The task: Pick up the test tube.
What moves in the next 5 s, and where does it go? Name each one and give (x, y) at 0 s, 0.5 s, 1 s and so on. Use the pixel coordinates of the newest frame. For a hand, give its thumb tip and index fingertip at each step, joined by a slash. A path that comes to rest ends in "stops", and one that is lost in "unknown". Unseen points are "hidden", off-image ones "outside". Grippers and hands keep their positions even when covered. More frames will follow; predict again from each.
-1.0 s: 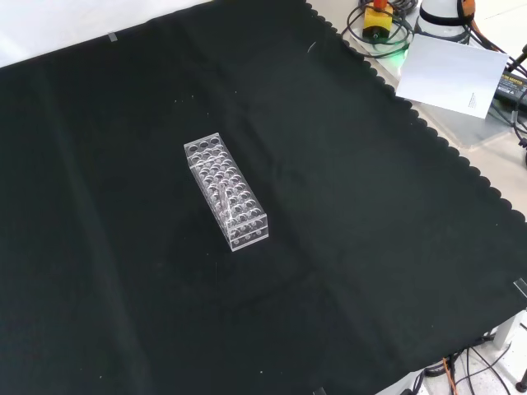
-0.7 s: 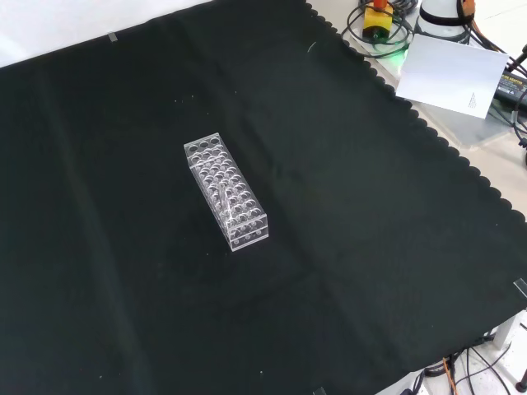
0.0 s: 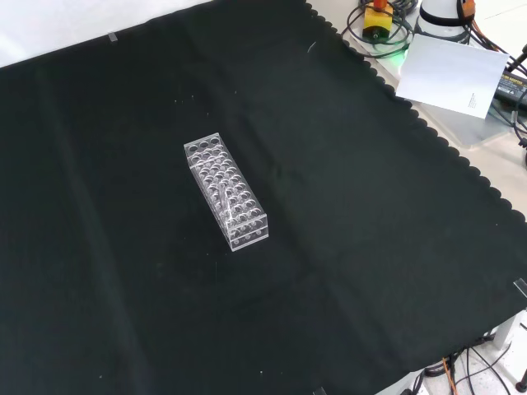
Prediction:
white robot hand: outside outside (286, 16)/(221, 9) (270, 52)/(208, 53) (256, 88)/(196, 95) (244, 120)/(187, 133) (236, 148)/(186, 165) (237, 167)/(194, 186) (241, 178)/(205, 197) (239, 185)/(209, 201) (233, 189)/(217, 198)

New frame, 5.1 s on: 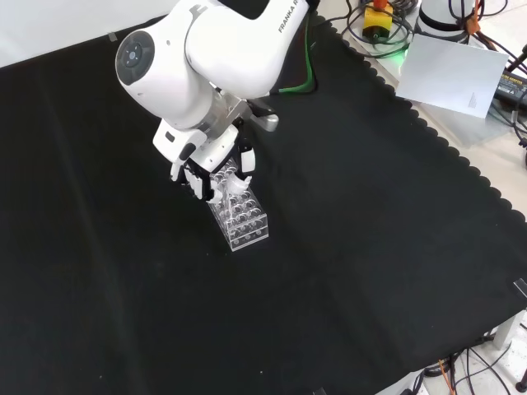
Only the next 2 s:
clear test tube: (227, 207) (227, 205) (226, 201) (224, 195) (221, 185)
white robot hand: (232, 189)/(218, 197) (231, 188)/(219, 194) (229, 184)/(217, 189) (227, 177)/(216, 182) (225, 165)/(215, 170)

